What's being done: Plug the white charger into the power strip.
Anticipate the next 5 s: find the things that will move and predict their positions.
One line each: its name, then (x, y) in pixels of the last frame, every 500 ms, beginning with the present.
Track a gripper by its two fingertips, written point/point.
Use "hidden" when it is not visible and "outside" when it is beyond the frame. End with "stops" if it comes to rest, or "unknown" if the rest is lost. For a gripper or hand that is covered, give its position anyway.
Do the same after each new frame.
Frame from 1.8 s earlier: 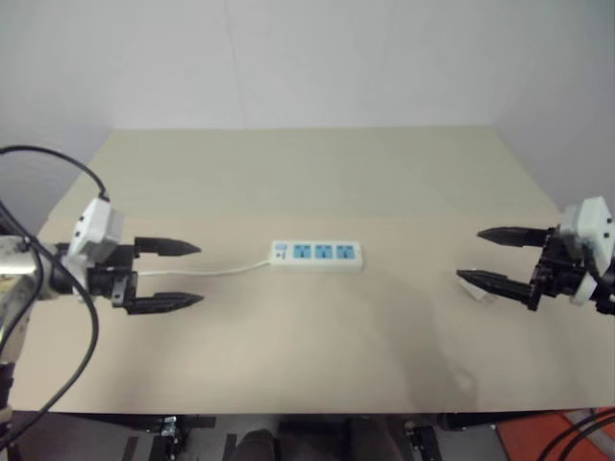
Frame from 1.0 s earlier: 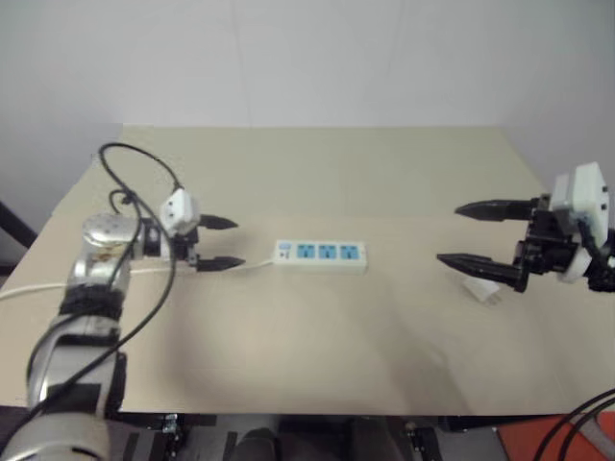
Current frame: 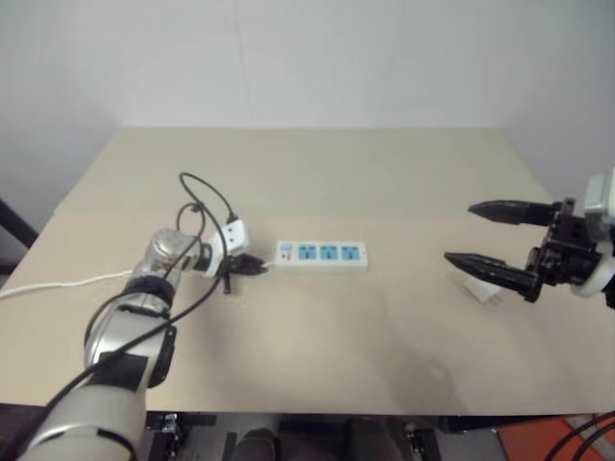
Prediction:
white power strip: (321, 257) (309, 275) (309, 275) (309, 275) (309, 275) (311, 275) (312, 277) (313, 281) (322, 290) (327, 295) (327, 295)
left gripper: (269, 270)/(265, 262) (256, 293)/(253, 286) (269, 289)/(266, 272) (282, 285)/(279, 257) (291, 288)/(287, 253) (293, 296)/(289, 261) (294, 297)/(288, 263) (295, 299)/(288, 267) (302, 307)/(296, 274) (307, 313)/(301, 278) (306, 313)/(300, 279)
right gripper: (444, 255)/(467, 209) (440, 255)/(465, 211) (443, 254)/(470, 211) (447, 253)/(475, 210) (450, 253)/(479, 210) (451, 253)/(480, 209) (453, 245)/(483, 199) (459, 235)/(487, 193) (455, 250)/(484, 222) (454, 263)/(482, 245) (456, 275)/(480, 256)

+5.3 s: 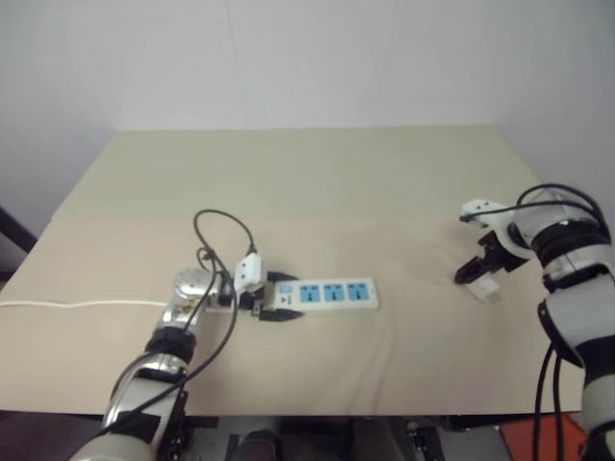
white power strip: (327, 295) (325, 296) (323, 296) (321, 297) (320, 299) (320, 303) (321, 306) stops
white charger: (481, 286) (463, 265) (441, 239) (379, 228) (317, 273) (294, 279) (299, 282) (305, 286) (310, 288) stops
left gripper: (305, 314)/(299, 279) (303, 314)/(298, 279) (301, 313)/(297, 279) (300, 314)/(295, 279) (299, 316)/(294, 280) (298, 321)/(292, 284) (300, 323)/(294, 287) (304, 325)/(297, 289) stops
right gripper: (455, 281)/(478, 262) (440, 263)/(457, 248) (422, 240)/(433, 229) (363, 230)/(371, 220) (305, 277)/(309, 264) (282, 283)/(286, 272) (286, 287)/(291, 274) (293, 291)/(298, 278) (298, 293)/(302, 280) (296, 296)/(301, 281) (295, 298)/(299, 282)

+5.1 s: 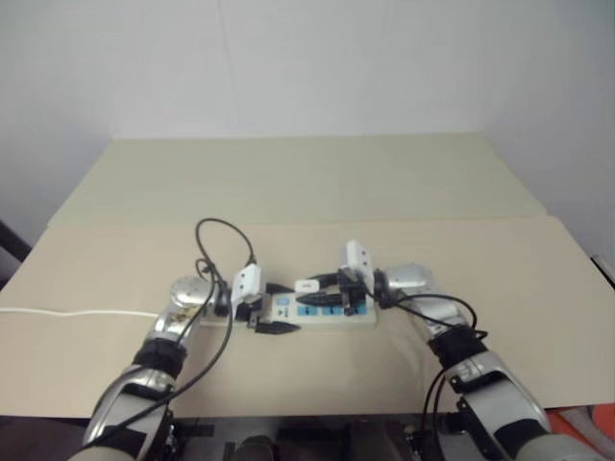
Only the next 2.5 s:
white power strip: (323, 310) (325, 311) (317, 310) (312, 306) (314, 301) (313, 298)
white charger: (307, 292) (310, 293) (301, 292) (295, 290) (298, 285) (297, 281)
left gripper: (301, 327)/(295, 291) (303, 328)/(298, 292) (295, 327)/(290, 291) (290, 325)/(284, 289) (290, 316)/(285, 279) (258, 290)/(256, 248)
right gripper: (295, 299)/(299, 282) (298, 299)/(303, 282) (316, 300)/(321, 279) (336, 291)/(341, 266) (359, 270)/(364, 245) (390, 257)/(397, 230)

